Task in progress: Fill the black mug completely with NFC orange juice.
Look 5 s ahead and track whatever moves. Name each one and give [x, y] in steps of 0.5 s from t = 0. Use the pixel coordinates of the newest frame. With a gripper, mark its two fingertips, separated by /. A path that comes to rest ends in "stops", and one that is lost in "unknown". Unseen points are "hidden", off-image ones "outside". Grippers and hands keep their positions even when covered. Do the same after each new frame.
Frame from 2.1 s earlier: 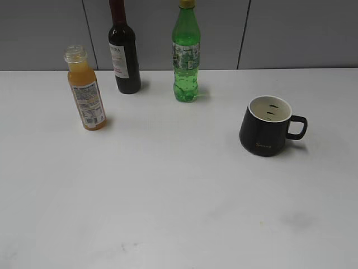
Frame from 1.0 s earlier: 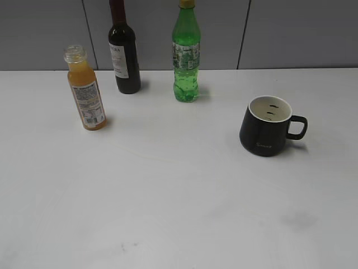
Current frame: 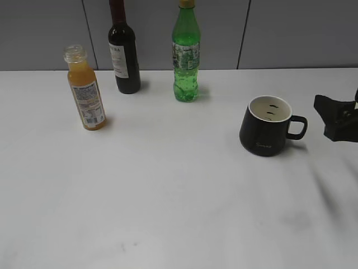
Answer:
black mug: [269, 126] [269, 126] [269, 126] [269, 126] [269, 126] [269, 126] [269, 126] [268, 126] [268, 126] [267, 129] [239, 112]
robot's right gripper: [331, 99]/outside [336, 122]/outside [321, 146]/[355, 148] [311, 140]/[343, 141] [304, 136]/[335, 137] [303, 136]/[333, 137] [302, 133]/[333, 134] [300, 127]/[330, 128] [299, 123]/[312, 123] [301, 121]/[304, 121] [267, 94]/[269, 94]

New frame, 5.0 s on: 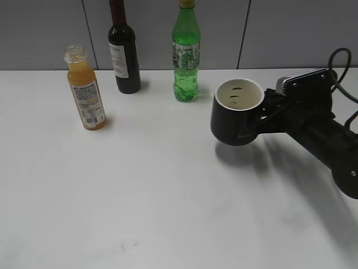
black mug: [239, 112] [181, 131] [178, 149] [174, 149] stops
robot's right gripper: [267, 94]/[269, 94] [213, 107]/[216, 106] [208, 125]/[210, 124] [199, 126]/[215, 122] [200, 135]/[225, 128] [229, 154]/[261, 145] [253, 97]/[292, 87] [283, 110]/[326, 92] [336, 154]/outside outside outside

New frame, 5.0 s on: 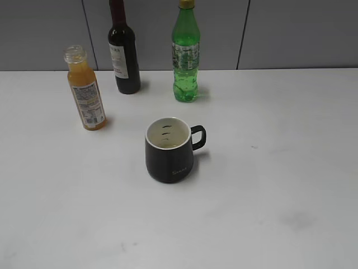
robot's left gripper: outside outside outside outside outside outside outside outside outside [34, 92]/[64, 101] [60, 95]/[87, 105]

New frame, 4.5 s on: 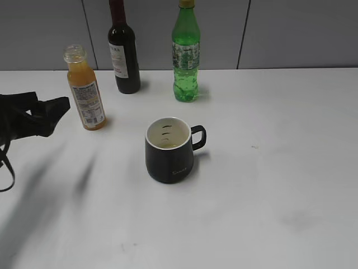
orange juice bottle: [86, 90] [85, 89] [85, 88] [84, 87] [94, 86] [116, 87] [130, 90] [134, 94] stops
robot's left gripper: [35, 93]/[65, 102] [61, 95]/[88, 105] [81, 90]/[105, 102] [93, 90]/[109, 98] [96, 90]/[111, 99] [121, 84]/[136, 97] [139, 95]/[152, 111] [138, 93]/[146, 114] [135, 82]/[142, 104] [136, 75]/[140, 97] [134, 70]/[136, 92]

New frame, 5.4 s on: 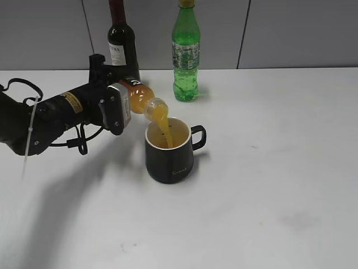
orange juice bottle: [133, 94] [134, 89] [135, 86] [135, 85] [134, 83] [134, 79] [133, 77] [132, 74] [129, 68] [109, 56] [75, 54]
robot's left gripper: [135, 68]/[136, 89] [133, 59]/[134, 80] [134, 56]/[133, 76] [134, 53]/[133, 72] [136, 52]/[133, 70] [136, 44]/[132, 61] [137, 41]/[131, 55] [137, 41]/[131, 55] [134, 38]/[134, 58] [115, 48]/[132, 66] [75, 68]/[97, 71]

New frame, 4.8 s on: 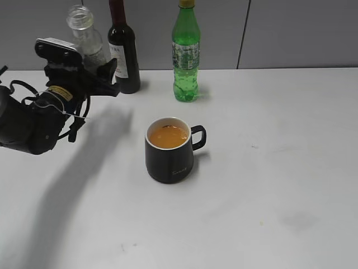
orange juice bottle: [91, 49] [60, 59] [70, 70] [75, 73] stops
robot's left gripper: [92, 55]/[113, 63] [63, 69]/[84, 72] [74, 82]/[94, 85] [74, 84]/[100, 88] [73, 89]/[100, 93] [54, 100]/[83, 103] [29, 111]/[61, 115] outside outside stops

